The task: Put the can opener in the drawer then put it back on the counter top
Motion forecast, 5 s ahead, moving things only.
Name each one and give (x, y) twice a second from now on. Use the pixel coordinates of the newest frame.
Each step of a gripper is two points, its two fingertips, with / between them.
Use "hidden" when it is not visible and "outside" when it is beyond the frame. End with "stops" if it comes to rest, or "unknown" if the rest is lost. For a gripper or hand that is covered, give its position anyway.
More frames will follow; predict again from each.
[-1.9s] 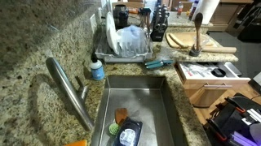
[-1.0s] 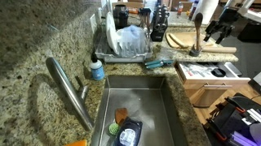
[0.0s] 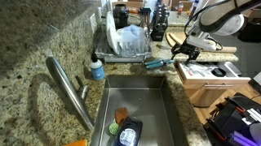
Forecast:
teal can opener: (159, 64) (159, 64) (159, 64) (159, 64) (159, 64) (159, 64) (161, 63) (171, 62) (181, 60) (198, 58) (204, 69)
gripper: (185, 64)/(172, 60) (181, 60)/(169, 54) (174, 62)/(163, 55) (174, 65)/(164, 58) (171, 66)/(163, 58) (170, 67)/(162, 60) (169, 67)/(162, 61) (168, 65)/(163, 61) (185, 55)/(178, 52) (209, 49)/(201, 46) (233, 48)/(227, 42)

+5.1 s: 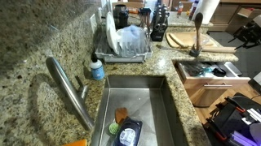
gripper: (235, 49)/(229, 43) (238, 52)/(231, 43) (228, 55)/(218, 46) (221, 58)/(210, 50) (216, 66)/(205, 59) (214, 70)/(204, 63) (211, 73)/(202, 66) (208, 77)/(198, 71) (207, 78)/(198, 72) (207, 78)/(198, 72) (204, 77)/(199, 73)

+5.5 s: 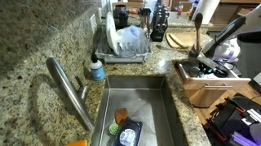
teal can opener: (204, 73) (211, 68) (231, 63) (235, 59) (223, 54) (220, 57) (217, 67) (216, 73) stops
silver utensil: hidden (206, 71) (217, 70) (220, 70) (212, 68) (208, 69) (204, 71) (202, 72) stops
gripper: (203, 76)/(201, 74) (210, 72)/(208, 71) (231, 66)/(228, 65) (234, 62)/(231, 61) (220, 58)/(218, 56) (216, 56)/(214, 54) (226, 62)/(220, 59) (226, 63)/(218, 58) (220, 71)/(211, 64) (225, 74)/(215, 67) (226, 76)/(217, 69)

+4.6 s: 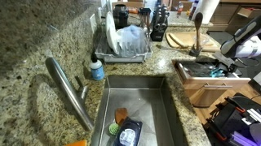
teal can opener: (216, 73) (216, 73) (216, 73) (215, 72) (212, 72) (220, 63) (216, 57) (211, 52) (196, 55) (189, 56) (176, 58)
gripper: (226, 75)/(217, 68) (225, 76)/(216, 70) (222, 76)/(215, 71) (219, 75)/(216, 73) (219, 71)/(217, 70) (227, 58)/(225, 57) (233, 55)/(231, 54) (221, 48)/(218, 46) (201, 53)/(198, 51) (195, 52)/(192, 51) (188, 55)/(185, 54)

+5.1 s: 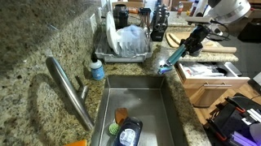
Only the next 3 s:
teal can opener: (172, 60) (163, 58) (164, 58) (167, 58) (164, 61) (160, 64) (160, 64)
long wooden spoon: (198, 32) (198, 32) (198, 32) (197, 32) hidden (174, 47) (170, 53)
clear measuring cup with dark base: (198, 47) (198, 47) (198, 47) (196, 47) (191, 47) (185, 49) (183, 50)
gripper: (181, 56)/(179, 55) (172, 54)/(171, 54) (173, 59)/(172, 58) (177, 62)/(177, 61) (173, 65)/(173, 65) (170, 68)/(169, 67) (172, 66)/(169, 64)

